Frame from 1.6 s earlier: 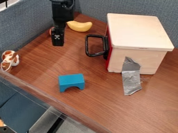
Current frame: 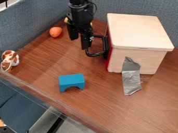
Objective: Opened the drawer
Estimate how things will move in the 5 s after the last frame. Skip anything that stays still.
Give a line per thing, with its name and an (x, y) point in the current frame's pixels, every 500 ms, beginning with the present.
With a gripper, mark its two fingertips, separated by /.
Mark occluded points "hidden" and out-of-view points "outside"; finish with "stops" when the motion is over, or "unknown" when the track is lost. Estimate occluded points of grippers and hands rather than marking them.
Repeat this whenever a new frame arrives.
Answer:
wooden drawer with red front and black handle: (127, 47) (127, 47) (127, 47) (127, 47) (127, 47) (126, 47) (125, 47) (119, 47) (113, 46) (106, 46) (100, 45)
black robot gripper: (73, 40)/(85, 49) (73, 40)/(86, 48) (73, 41)/(88, 48) (75, 43)/(90, 49) (76, 45)/(93, 50) (81, 48)/(89, 50) (80, 48)/(87, 51) (74, 47)/(81, 50) (68, 45)/(75, 48) (61, 43)/(69, 46) (55, 43)/(62, 46)

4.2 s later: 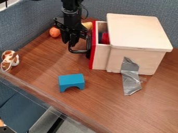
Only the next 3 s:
wooden drawer with red front and black handle: (110, 46) (104, 46) (99, 45) (96, 45) (94, 45) (92, 45) (92, 45)
black robot gripper: (65, 43)/(72, 46) (59, 43)/(66, 46) (54, 43)/(61, 46) (51, 42)/(58, 45) (49, 43)/(56, 45) (45, 43)/(55, 47) (43, 41)/(58, 47)

